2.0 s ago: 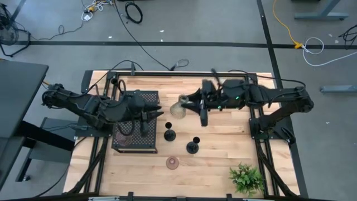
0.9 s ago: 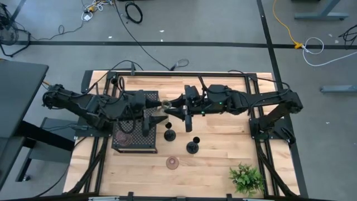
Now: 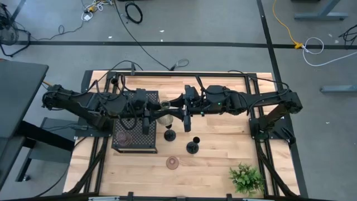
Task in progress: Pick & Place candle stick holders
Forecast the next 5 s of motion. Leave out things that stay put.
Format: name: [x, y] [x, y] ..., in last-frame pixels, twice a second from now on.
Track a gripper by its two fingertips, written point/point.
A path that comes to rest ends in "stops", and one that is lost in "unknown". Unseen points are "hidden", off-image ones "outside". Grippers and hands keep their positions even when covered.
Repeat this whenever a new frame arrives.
green glass candle holder: [165, 116] [154, 121] [142, 129] [139, 134] [141, 135] [140, 135] [139, 135] [137, 136] [136, 137] stops
robot's left gripper: [167, 107]/[168, 111] [157, 114]/[158, 117] [143, 122]/[145, 125] [141, 127]/[143, 130] [143, 129]/[145, 132] [142, 129]/[145, 132] [140, 130]/[142, 133] [139, 130]/[142, 135] [138, 131]/[141, 136] [137, 130]/[139, 136] [136, 133]/[139, 139]
robot's right gripper: [164, 111]/[165, 105] [174, 102]/[176, 92] [180, 97]/[183, 89] stops

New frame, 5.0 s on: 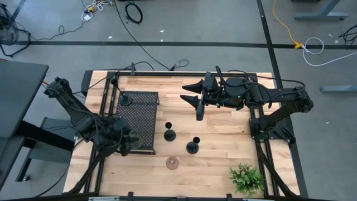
robot's left gripper: [136, 133]/[139, 139] [136, 135]/[138, 141] [135, 134]/[139, 142] [133, 132]/[135, 140] [119, 138]/[121, 146] [116, 148]/[119, 156] [115, 144]/[118, 152] [122, 150]/[124, 158] [138, 137]/[139, 146] [141, 130]/[143, 140] [145, 132]/[146, 142]
robot's right gripper: [179, 96]/[182, 88] [179, 96]/[182, 88] [179, 96]/[182, 88] [179, 96]/[182, 88] [179, 96]/[182, 88] [180, 94]/[183, 87] [180, 94]/[183, 87] [180, 96]/[183, 88] [187, 128]/[187, 120] [190, 158]/[191, 150] [199, 191]/[198, 181]

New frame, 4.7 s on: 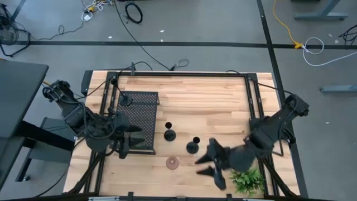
pink glass candle holder: [172, 163] [172, 163] [172, 163] [172, 163] [172, 163] [171, 162] [169, 162] [167, 162] [164, 162] [160, 161] [153, 150]
robot's right gripper: [196, 173]/[196, 164] [196, 194]/[196, 185] [187, 189]/[189, 181] [177, 179]/[181, 172] [172, 170]/[176, 164] [167, 166]/[173, 158] [163, 162]/[169, 153] [164, 160]/[167, 155] [162, 164]/[165, 159] [156, 157]/[158, 152] [150, 146]/[152, 142]

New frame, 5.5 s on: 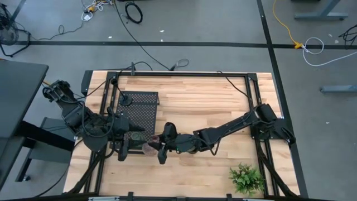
green glass candle holder: [137, 139] [137, 139] [137, 139] [135, 138] [134, 137] [132, 136] [132, 136] stops
pink glass candle holder: [151, 147] [148, 146] [147, 142] [146, 139] stops
robot's right gripper: [148, 143]/[150, 138] [146, 142]/[148, 138] [144, 138]/[147, 134] [144, 134]/[147, 130] [142, 137]/[144, 133] [140, 134]/[143, 130] [141, 136]/[144, 131] [140, 136]/[143, 130] [138, 136]/[141, 130] stops

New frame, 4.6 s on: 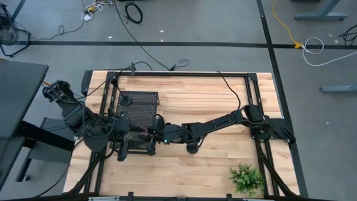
robot's right gripper: [137, 136]/[140, 130] [136, 136]/[140, 129] [136, 137]/[140, 129] [139, 140]/[142, 132] [149, 151]/[152, 142] [172, 163]/[174, 154] [195, 167]/[199, 158] [201, 154]/[205, 146] [193, 146]/[199, 139] [190, 141]/[194, 138] [190, 141]/[190, 140]

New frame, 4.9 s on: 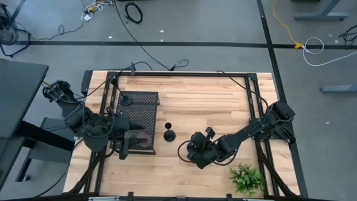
black metal candlestick: [194, 145] [193, 145] [187, 142] [182, 139] [178, 133] [174, 129] [172, 128] [171, 128] [171, 128] [169, 127] [166, 104]
robot's left gripper: [145, 129]/[146, 139] [145, 128]/[147, 138] [145, 128]/[147, 138] [145, 128]/[147, 138] [146, 123]/[148, 133] [158, 118]/[161, 128] [177, 119]/[180, 129] [183, 125]/[183, 126] [183, 127]/[183, 127] [180, 124]/[180, 124] [171, 111]/[171, 111]
robot's right gripper: [190, 140]/[191, 140] [190, 140]/[190, 139] [188, 135]/[189, 135] [190, 129]/[190, 129] [187, 123]/[187, 123] [181, 116]/[181, 116] [179, 117]/[179, 117] [179, 118]/[180, 118] [179, 121]/[179, 119] [179, 125]/[179, 120] [181, 134]/[180, 124]

